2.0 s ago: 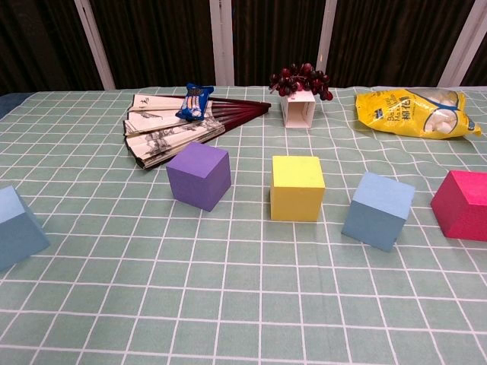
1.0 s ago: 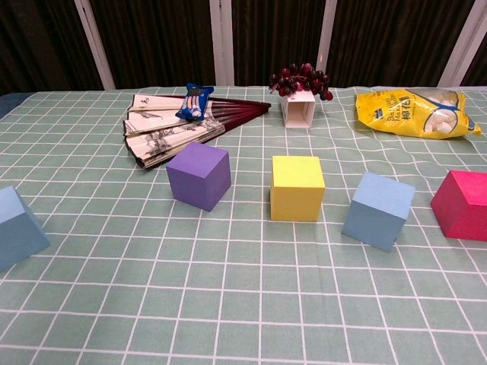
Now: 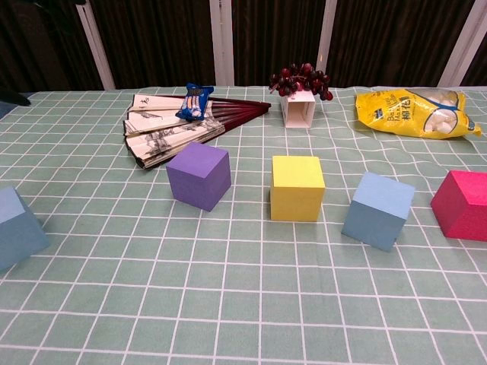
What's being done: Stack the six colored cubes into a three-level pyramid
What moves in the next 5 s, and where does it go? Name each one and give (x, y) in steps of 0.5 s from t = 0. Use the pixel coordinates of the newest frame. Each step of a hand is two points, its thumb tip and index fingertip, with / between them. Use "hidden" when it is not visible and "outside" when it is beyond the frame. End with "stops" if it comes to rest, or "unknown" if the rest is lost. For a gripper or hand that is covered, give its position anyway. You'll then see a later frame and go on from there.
purple cube: (199, 176) (199, 176) (199, 176) (199, 176) (202, 173) (212, 170) (228, 178) (233, 184) (235, 186) (238, 187) (242, 187)
left robot hand: (28, 103)/(70, 32) (113, 132)/(148, 81) (147, 168)/(180, 119) (173, 183)/(207, 134) (186, 180)/(207, 139) (202, 176)/(210, 139) (221, 182)/(225, 148) (227, 189)/(230, 154) (230, 191)/(233, 157) (234, 192)/(235, 157) (238, 193)/(239, 158)

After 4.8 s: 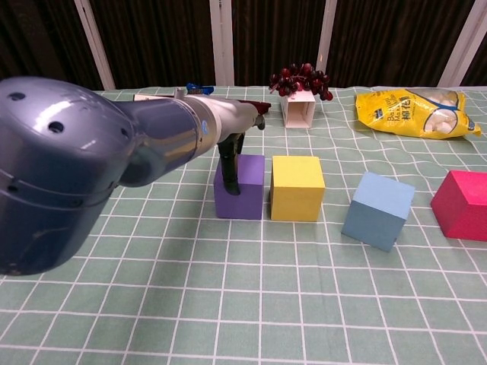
purple cube: (240, 186) (246, 187) (254, 189) stops
left robot hand: (236, 192)/(237, 157) (242, 195)/(242, 158) (251, 196)/(249, 159) (252, 197)/(251, 159) (250, 199)/(249, 156) (218, 158)/(230, 91) (97, 127)/(119, 35) outside outside outside outside
right robot hand: outside outside outside outside outside outside outside outside (485, 209)/(455, 116) (423, 221)/(394, 127) (361, 225)/(341, 138)

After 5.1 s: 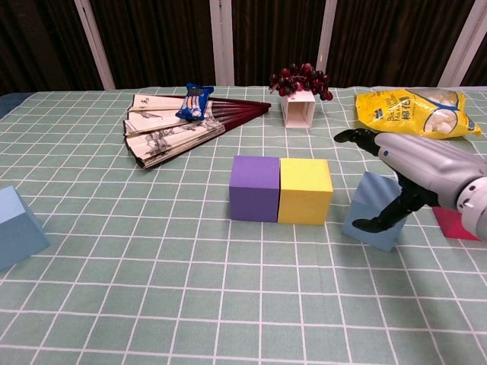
light blue cube: (378, 211) (384, 209) (387, 200) (387, 202) (387, 198) (379, 193) (369, 193) (360, 193) (357, 192) (353, 192) (352, 193)
right robot hand: (355, 224)/(336, 139) (380, 222)/(364, 144) (387, 208)/(370, 144) (386, 213)/(378, 161) (387, 209)/(384, 165) (381, 204)/(375, 161) (371, 204)/(364, 161) (362, 204)/(353, 161) (357, 204)/(349, 161) (353, 204)/(345, 161) (349, 205)/(342, 162)

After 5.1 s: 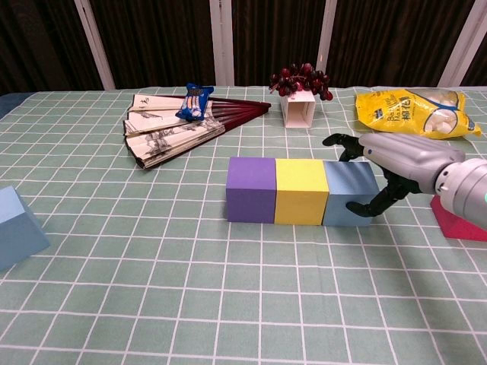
red cube: (467, 205) (467, 205) (467, 205) (467, 205) (470, 205) (475, 204) (475, 203) (468, 191) (452, 164) (429, 132) (388, 118)
right robot hand: (348, 205)/(342, 162) (351, 212)/(336, 157) (388, 203)/(364, 141) (427, 210)/(398, 145) (460, 210)/(430, 147) (482, 216)/(456, 155) (485, 216)/(476, 163) (482, 203)/(475, 156) (468, 176)/(458, 127) (439, 140)/(449, 95) (393, 126)/(400, 80)

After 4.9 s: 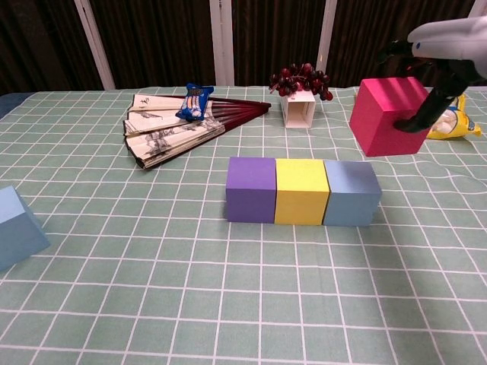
red cube: (391, 116) (377, 123) (366, 133) (352, 139) (341, 148) (335, 151) (334, 153) stops
right robot hand: (396, 125)/(403, 79) (377, 132)/(388, 86) (364, 140)/(374, 96) (350, 146)/(361, 104) (338, 155)/(352, 113) (332, 160)/(345, 116) (331, 163)/(344, 119) (331, 163)/(345, 119) (330, 160)/(344, 116) (329, 161)/(344, 118) (327, 164)/(341, 119)

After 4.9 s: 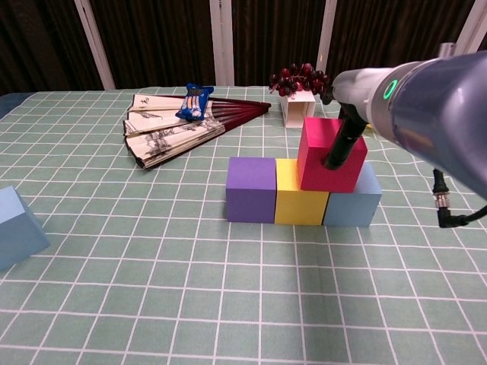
right robot hand: (326, 163)/(341, 119) (327, 164)/(342, 119) (326, 167)/(340, 120) (326, 172)/(331, 118) (340, 180)/(333, 117) (382, 179)/(370, 115) (447, 167)/(437, 102) outside outside outside outside

